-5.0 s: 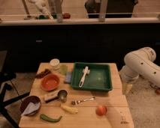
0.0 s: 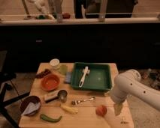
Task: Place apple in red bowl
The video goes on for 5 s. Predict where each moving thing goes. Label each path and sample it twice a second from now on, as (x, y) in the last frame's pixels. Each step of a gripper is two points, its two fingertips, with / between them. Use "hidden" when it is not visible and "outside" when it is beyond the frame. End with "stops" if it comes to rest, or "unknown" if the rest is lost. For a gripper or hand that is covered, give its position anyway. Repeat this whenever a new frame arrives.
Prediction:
red apple: (101, 110) (101, 111) (101, 111) (101, 111) (101, 112) (101, 112) (101, 112) (101, 113) (101, 113) (101, 115) (101, 115)
robot's right gripper: (116, 114)/(105, 95) (114, 117)/(103, 99) (113, 119)/(101, 102) (112, 120)/(100, 103) (113, 121)/(101, 104) (113, 122)/(101, 105) (114, 123)/(101, 106) (114, 123)/(101, 107) (114, 124)/(101, 108) (113, 124)/(100, 107) (110, 124)/(98, 107)

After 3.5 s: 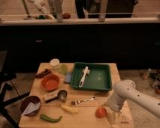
red apple: (101, 113) (101, 113) (101, 115) (101, 115) (101, 114) (100, 114) (100, 113) (99, 112) (99, 111) (98, 110) (98, 109)
robot's right gripper: (114, 123)/(101, 107) (114, 124)/(101, 108) (113, 124)/(100, 107) (110, 124)/(98, 107) (108, 125)/(98, 107) (107, 126)/(97, 107) (104, 123)/(98, 111) (102, 117)/(101, 116) (103, 117)/(102, 116) stops

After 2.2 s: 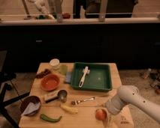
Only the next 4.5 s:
red apple: (101, 114) (100, 113) (100, 112) (99, 111) (99, 110) (98, 109) (97, 108) (97, 107) (96, 106) (96, 106)
robot's right gripper: (108, 126)/(97, 107) (107, 126)/(97, 107) (103, 120)/(99, 113) (102, 117)/(101, 116) (103, 117)/(103, 116) (104, 118)/(103, 117) (104, 117)/(103, 116) (103, 115)/(103, 113) (101, 110)/(100, 109) (94, 106)/(93, 105)

